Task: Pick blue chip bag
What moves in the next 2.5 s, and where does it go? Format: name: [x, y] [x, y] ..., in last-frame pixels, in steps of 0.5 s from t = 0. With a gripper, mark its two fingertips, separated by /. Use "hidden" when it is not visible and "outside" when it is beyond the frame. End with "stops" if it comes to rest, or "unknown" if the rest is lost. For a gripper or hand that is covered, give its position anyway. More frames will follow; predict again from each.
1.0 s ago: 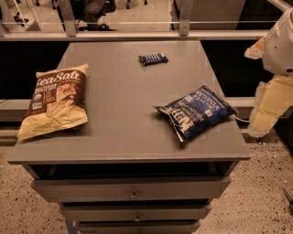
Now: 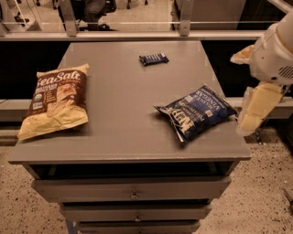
blue chip bag: [196, 113] [196, 113] [196, 113] [195, 112] [193, 110] [192, 103]
robot gripper: [241, 134]/[231, 59] [227, 135]/[217, 68] [216, 136]/[210, 74] [206, 134]/[204, 81] [196, 125]/[198, 93] [195, 111]/[197, 88]

